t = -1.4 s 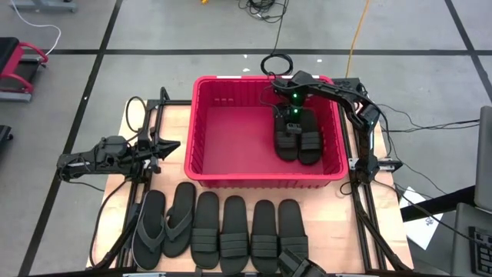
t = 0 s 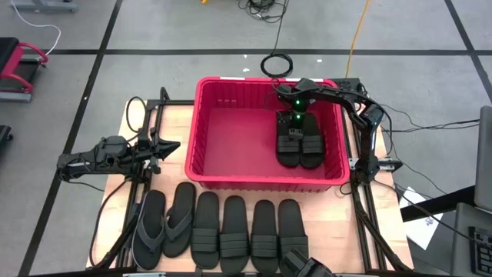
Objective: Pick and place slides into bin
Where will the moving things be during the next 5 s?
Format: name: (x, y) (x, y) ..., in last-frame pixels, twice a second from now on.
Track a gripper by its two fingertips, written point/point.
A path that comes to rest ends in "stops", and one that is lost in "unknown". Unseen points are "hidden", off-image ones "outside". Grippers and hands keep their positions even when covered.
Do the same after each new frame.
robot's left gripper: (181, 144)/(181, 145) (181, 144)/(181, 145) (181, 144)/(181, 145) (181, 144)/(181, 145) (181, 144)/(181, 145) (181, 144)/(181, 145) (181, 144)/(181, 145) (180, 143)/(180, 144) (169, 132)/(168, 133) (176, 139)/(176, 139) (207, 128)/(207, 128)
robot's right gripper: (293, 139)/(293, 138) (293, 139)/(293, 137) (293, 138)/(293, 133) (291, 131)/(291, 125) (274, 108)/(274, 107) (271, 100)/(271, 100) (265, 101)/(265, 101) (270, 107)/(270, 107) (285, 106)/(285, 106) (295, 104)/(295, 104) (304, 107)/(304, 107)

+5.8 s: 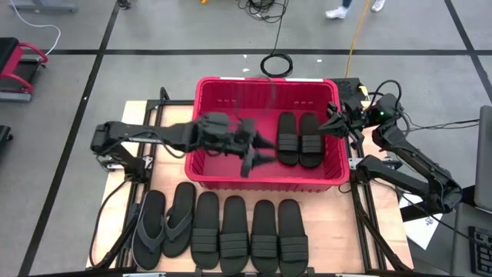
robot's left gripper: (277, 148)/(277, 159) (270, 186)/(267, 198) (263, 203)/(258, 216) (245, 162)/(245, 174) (207, 135)/(207, 135) (206, 123)/(207, 124) (202, 122)/(202, 123) (185, 126)/(185, 127) (183, 130)/(184, 130) stops
robot's right gripper: (320, 129)/(320, 129) (321, 121)/(321, 121) (320, 116)/(320, 116) (339, 119)/(339, 119) (392, 135)/(392, 135) (369, 130)/(369, 130) (331, 109)/(331, 109) (284, 167)/(284, 167) (299, 220)/(292, 212) (311, 245)/(304, 237) (303, 244)/(298, 237)

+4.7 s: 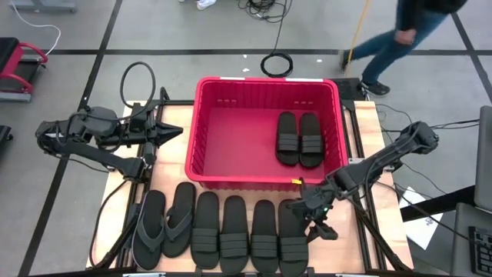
black slide sandal: (292, 238) (292, 238) (294, 240) (296, 244) (291, 222) (280, 158) (284, 112) (273, 108) (260, 117) (263, 135) (259, 138)
robot's right gripper: (306, 244)/(301, 236) (297, 243)/(294, 236) (300, 252)/(297, 244) (301, 257)/(301, 256) (304, 256)/(304, 255) (287, 181)/(287, 181) (288, 119)/(288, 119) (275, 115)/(275, 114) (263, 132)/(263, 132) (268, 142)/(268, 142) (264, 147)/(264, 147)

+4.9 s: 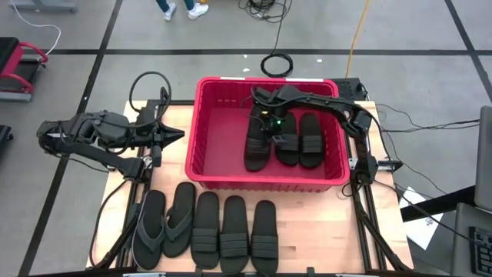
robot's left gripper: (185, 133)/(185, 134) (185, 133)/(185, 134) (185, 132)/(185, 133) (185, 132)/(185, 133) (185, 133)/(185, 134) (185, 131)/(185, 132) (184, 129)/(185, 130) (177, 145)/(176, 147) (184, 156)/(183, 157) (190, 143)/(189, 143) (204, 142)/(204, 143)
robot's right gripper: (263, 145)/(263, 145) (269, 147)/(269, 147) (275, 147)/(274, 147) (273, 145)/(271, 142) (271, 139)/(269, 133) (261, 107)/(261, 104) (274, 130)/(274, 130) (273, 158)/(273, 158) (287, 158)/(287, 158) (311, 201)/(311, 201) (310, 216)/(310, 216)

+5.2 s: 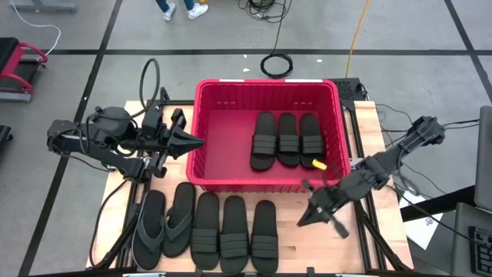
black slide sandal: (264, 237) (264, 237) (264, 237) (264, 237) (264, 237) (265, 237) (265, 238) (271, 239) (272, 237) (269, 214) (267, 179)
robot's right gripper: (299, 226)/(299, 226) (282, 240)/(280, 235) (272, 250)/(270, 240) (265, 245)/(266, 235) (272, 245)/(271, 236) (271, 244)/(271, 236) (271, 240)/(271, 239) (276, 245)/(276, 245) (285, 246)/(285, 246) (290, 248)/(290, 248) (293, 208)/(293, 208)

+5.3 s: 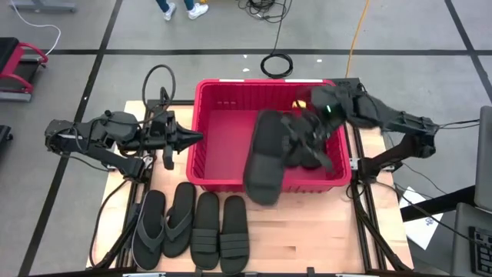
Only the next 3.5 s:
black slide sandal: (266, 158) (246, 132) (237, 133) (237, 142) (237, 143) stops
robot's left gripper: (204, 135)/(204, 136) (202, 133)/(203, 134) (200, 131)/(200, 133) (199, 124)/(199, 125) (198, 126)/(198, 127) (199, 129)/(199, 130) stops
robot's right gripper: (282, 162)/(282, 162) (246, 112)/(246, 112) (242, 141)/(242, 141) (239, 144)/(239, 144) (240, 144)/(240, 144) (242, 146)/(242, 144) (243, 144)/(242, 139) (231, 126)/(230, 122)

